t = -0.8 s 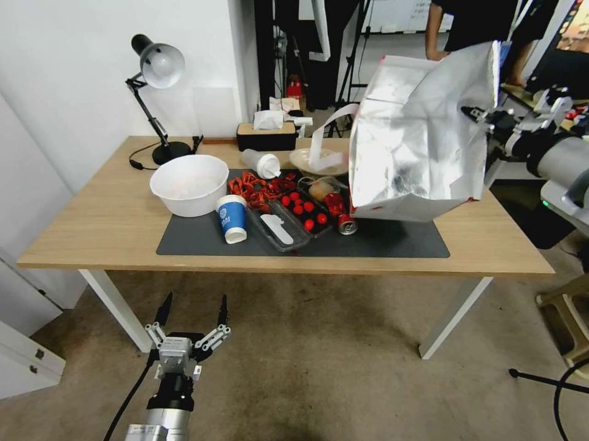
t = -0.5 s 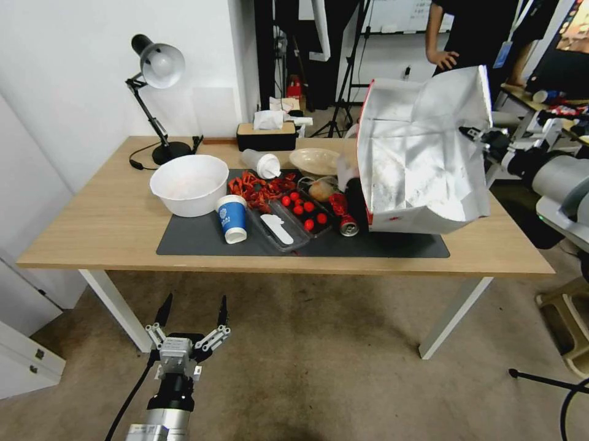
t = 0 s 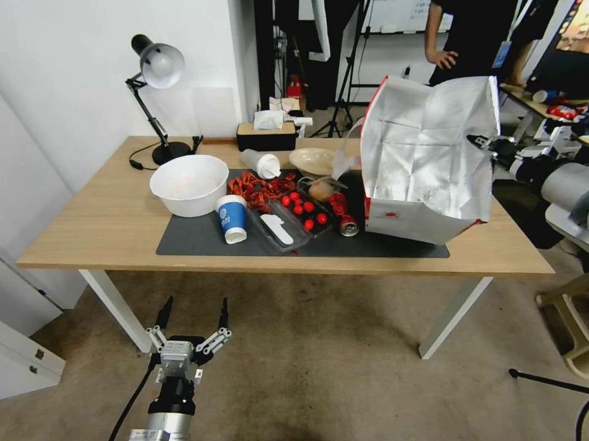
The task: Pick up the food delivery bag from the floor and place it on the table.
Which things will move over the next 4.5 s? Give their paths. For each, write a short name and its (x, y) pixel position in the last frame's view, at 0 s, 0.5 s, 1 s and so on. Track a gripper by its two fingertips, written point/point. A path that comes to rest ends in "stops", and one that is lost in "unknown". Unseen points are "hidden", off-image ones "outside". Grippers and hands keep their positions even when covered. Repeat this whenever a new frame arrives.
white and red food delivery bag: (428, 162) (424, 165) (430, 173) (435, 180) stops
robot's left gripper: (174, 297)/(226, 298) (172, 297)/(224, 299) (172, 297)/(224, 299) (171, 296)/(223, 298) (168, 295)/(221, 296) (163, 288)/(217, 287) (158, 288)/(212, 285) (168, 292)/(221, 291) (176, 293)/(226, 292) (173, 294)/(223, 294)
robot's right gripper: (471, 138)/(471, 137) (478, 141)/(468, 131) (511, 151)/(477, 132) (540, 174)/(494, 153) (549, 154)/(497, 136) (508, 148)/(451, 144) (465, 186)/(408, 199) (459, 263)/(407, 272) (456, 295)/(406, 299) (455, 296)/(406, 300)

